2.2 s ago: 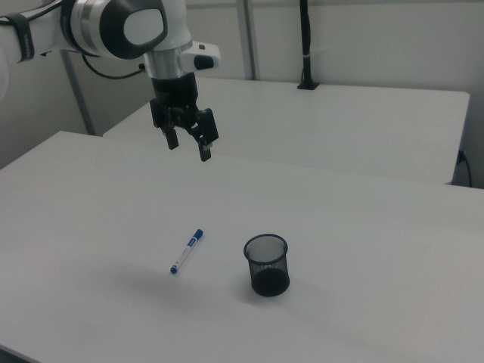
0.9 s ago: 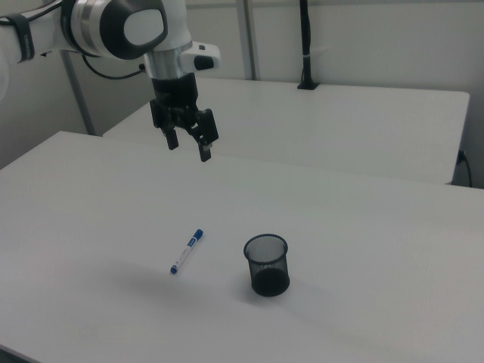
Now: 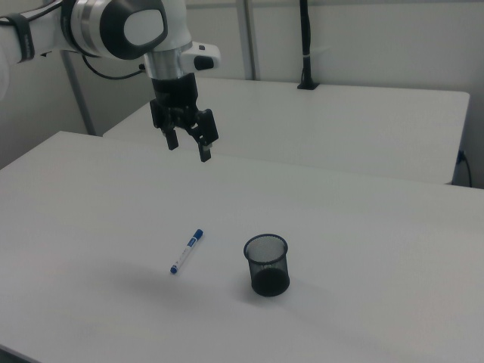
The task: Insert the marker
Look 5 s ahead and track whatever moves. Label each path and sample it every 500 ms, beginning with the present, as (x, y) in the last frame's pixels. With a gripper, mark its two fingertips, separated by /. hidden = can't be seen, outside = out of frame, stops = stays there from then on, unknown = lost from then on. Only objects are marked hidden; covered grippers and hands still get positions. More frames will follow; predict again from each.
gripper: (206, 159)/(176, 149) (204, 162)/(175, 151) (205, 164)/(174, 154) (201, 173)/(169, 164) (198, 180)/(163, 172) (213, 200)/(179, 193) (220, 209)/(188, 202) (210, 223)/(180, 217) (203, 242)/(180, 237) (208, 240)/(186, 235) (206, 241)/(188, 237)

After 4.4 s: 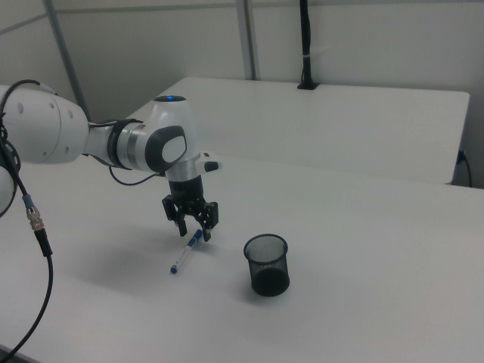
blue and white marker: (187, 251) (187, 251) (187, 251) (188, 247) (190, 243) (201, 228) (225, 198) (244, 208) (263, 219) (282, 229) (283, 234)
gripper: (208, 240)/(186, 235) (206, 240)/(188, 236) (204, 242)/(187, 238) (199, 240)/(193, 239) (199, 239)/(194, 238) (211, 220)/(206, 219) (243, 181)/(237, 180) (274, 178)/(267, 176) (293, 193)/(286, 191) (297, 205)/(290, 204) (297, 217)/(291, 215)

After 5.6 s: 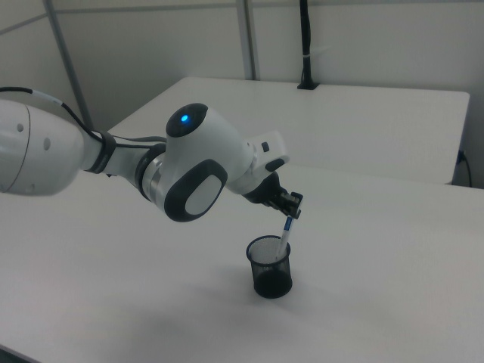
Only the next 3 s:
blue and white marker: (284, 240) (276, 251) (270, 259) stops
gripper: (298, 214)/(291, 212) (298, 220)/(285, 216) (301, 226)/(271, 217) (260, 207)/(227, 196) (196, 178)/(165, 168) (203, 166)/(172, 158) (208, 167)/(177, 159)

